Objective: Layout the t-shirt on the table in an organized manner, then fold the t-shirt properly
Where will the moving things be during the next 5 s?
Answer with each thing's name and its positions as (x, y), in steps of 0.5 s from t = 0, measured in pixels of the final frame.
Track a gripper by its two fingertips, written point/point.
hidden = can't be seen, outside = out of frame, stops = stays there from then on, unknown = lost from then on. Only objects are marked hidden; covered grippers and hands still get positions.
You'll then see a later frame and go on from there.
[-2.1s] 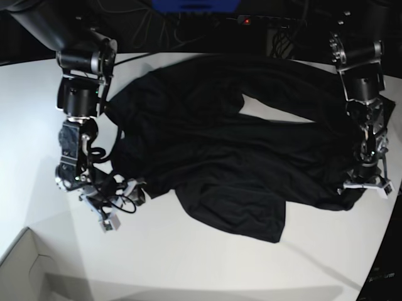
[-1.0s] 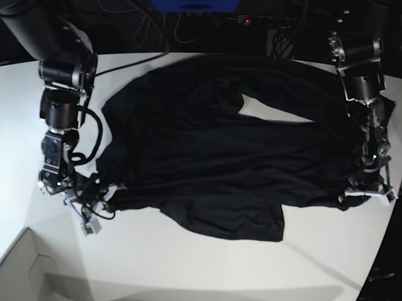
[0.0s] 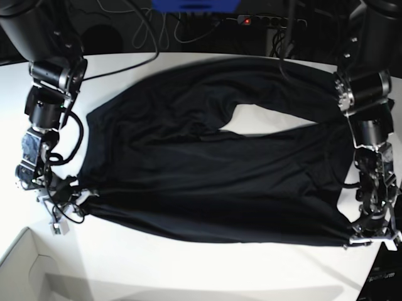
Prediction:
black long-sleeved t-shirt: (225, 152) (223, 152) (221, 152) (220, 152) (220, 152) (220, 152) (219, 152) (219, 152) (216, 152) (214, 152) (213, 153)
robot's left gripper: (364, 244)/(364, 245) (370, 235)/(360, 246) (382, 171)/(371, 181) (380, 129)/(369, 138) (359, 128)/(348, 136) (366, 162)/(365, 163) (352, 196)/(351, 197) (347, 200)/(346, 201) (352, 179)/(351, 180) (362, 183)/(362, 184) (335, 214)/(335, 215)
robot's right gripper: (86, 212)/(86, 212) (78, 205)/(60, 206) (94, 148)/(72, 152) (99, 122)/(78, 126) (105, 111)/(84, 115) (103, 111)/(82, 115) (102, 116)/(82, 120) (104, 124)/(85, 127) (79, 123)/(78, 123) (75, 123)/(73, 123) (77, 126)/(76, 126)

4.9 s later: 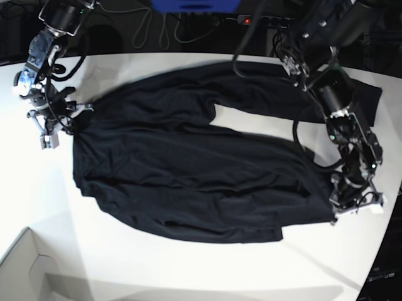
robot's left gripper: (339, 212)/(339, 213) (322, 210)/(310, 224) (351, 200)/(339, 213) (343, 195)/(335, 204) (338, 199)/(338, 199) (345, 202)/(343, 205) (341, 189)/(333, 198) (330, 193)/(321, 201) (328, 197)/(327, 197) (368, 190)/(368, 190) (379, 138)/(379, 138)

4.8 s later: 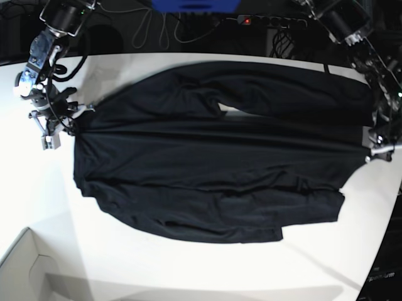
black long-sleeved t-shirt: (217, 150) (217, 149) (213, 143) (212, 142) (212, 142) stops
robot's left gripper: (384, 159)/(383, 159) (372, 128)/(372, 128) (363, 121)/(363, 121) (361, 121)/(360, 122) (382, 119)/(375, 128) (334, 154)/(328, 163) (359, 141)/(354, 150) (360, 141)/(355, 150) (361, 145)/(355, 154) stops
robot's right gripper: (79, 126)/(77, 126) (76, 125)/(75, 125) (63, 105)/(61, 105) (63, 103)/(62, 104) (62, 108)/(55, 109) (68, 123)/(57, 125) (112, 147)/(100, 152) (147, 175)/(133, 185) (161, 167)/(146, 181) (148, 174)/(132, 185) (138, 178)/(124, 188)

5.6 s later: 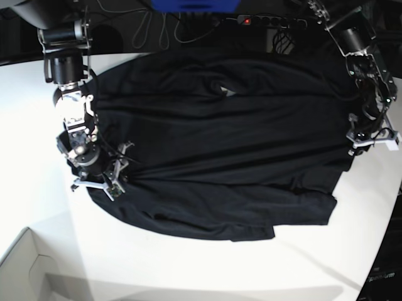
black long-sleeved t-shirt: (214, 141) (214, 141) (214, 142) (214, 142) (214, 142) (214, 142) (213, 142) (213, 142) (213, 142) (213, 142) (223, 144)
robot's left gripper: (361, 146)/(355, 155) (361, 146)/(355, 155) (360, 146)/(355, 155) (360, 146)/(355, 155) (360, 146)/(355, 155) (361, 144)/(355, 153) (361, 145)/(355, 153) (361, 197)/(353, 206) (333, 202)/(313, 218) (342, 184)/(322, 199) (368, 165)/(349, 180)
robot's right gripper: (125, 178)/(112, 188) (116, 187)/(115, 188) (114, 202)/(113, 202) (117, 194)/(109, 200) (113, 198)/(109, 200) (109, 200)/(108, 201) (96, 198)/(95, 199) (115, 175)/(112, 176) (127, 152)/(117, 157) (132, 144)/(122, 149) (134, 145)/(124, 149)

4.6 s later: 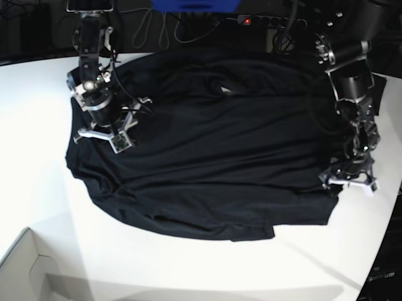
black long-sleeved t-shirt: (213, 142) (226, 144) (226, 144) (226, 144) (225, 144) (222, 144) (222, 144) (222, 144) (218, 145) (213, 147) (211, 149)
robot's left gripper: (348, 178)/(329, 193) (370, 163)/(350, 177) (376, 178)/(355, 192) (356, 179)/(335, 192) (355, 166)/(334, 180) (354, 166)/(334, 180) (360, 181)/(338, 195) (339, 193)/(318, 206) (337, 199)/(315, 210) (343, 229)/(320, 242) (333, 211)/(305, 215)
robot's right gripper: (134, 144)/(124, 149) (134, 145)/(124, 150) (134, 150)/(124, 155) (132, 196)/(130, 197) (155, 207)/(155, 208) (102, 219)/(101, 219) (107, 220)/(105, 221) (123, 200)/(122, 200) (97, 206)/(96, 206) (72, 231)/(70, 231) (87, 195)/(85, 196)

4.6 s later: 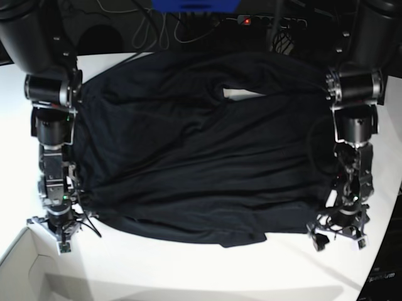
black long-sleeved t-shirt: (212, 147) (210, 149) (208, 152) (206, 154) stops
robot's left gripper: (342, 235)/(318, 247) (329, 191)/(302, 195) (323, 190)/(299, 198) (326, 204)/(301, 213) (331, 230)/(306, 239) (337, 208)/(313, 218) (380, 120)/(357, 133) (365, 59)/(347, 73) (364, 69)/(346, 84) (359, 73)/(346, 83) (359, 77)/(358, 78)
robot's right gripper: (68, 236)/(66, 236) (90, 179)/(89, 180) (101, 149)/(99, 150) (86, 176)/(85, 176) (78, 186)/(76, 186) (81, 174)/(79, 175) (91, 128)/(79, 133) (99, 112)/(85, 118) (100, 110)/(87, 115) stops

